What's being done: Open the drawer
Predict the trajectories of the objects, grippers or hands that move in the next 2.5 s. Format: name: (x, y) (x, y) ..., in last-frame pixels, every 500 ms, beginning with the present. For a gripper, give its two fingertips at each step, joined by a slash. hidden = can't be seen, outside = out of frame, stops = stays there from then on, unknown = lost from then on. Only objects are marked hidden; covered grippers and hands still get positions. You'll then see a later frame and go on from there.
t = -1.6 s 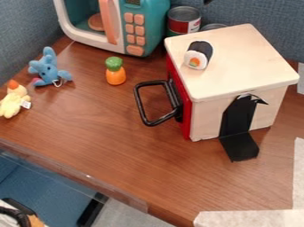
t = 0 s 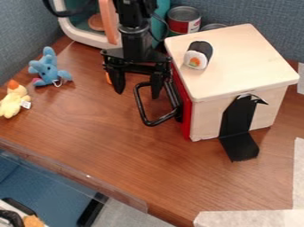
wooden drawer with red front: (217, 91) (216, 91) (215, 91) (201, 94) (181, 97) (161, 100)
black robot gripper: (119, 93)/(155, 99) (113, 103)/(146, 105) (118, 118)/(144, 117) (116, 118)/(129, 119) (95, 117)/(109, 117) (73, 116)/(88, 115)

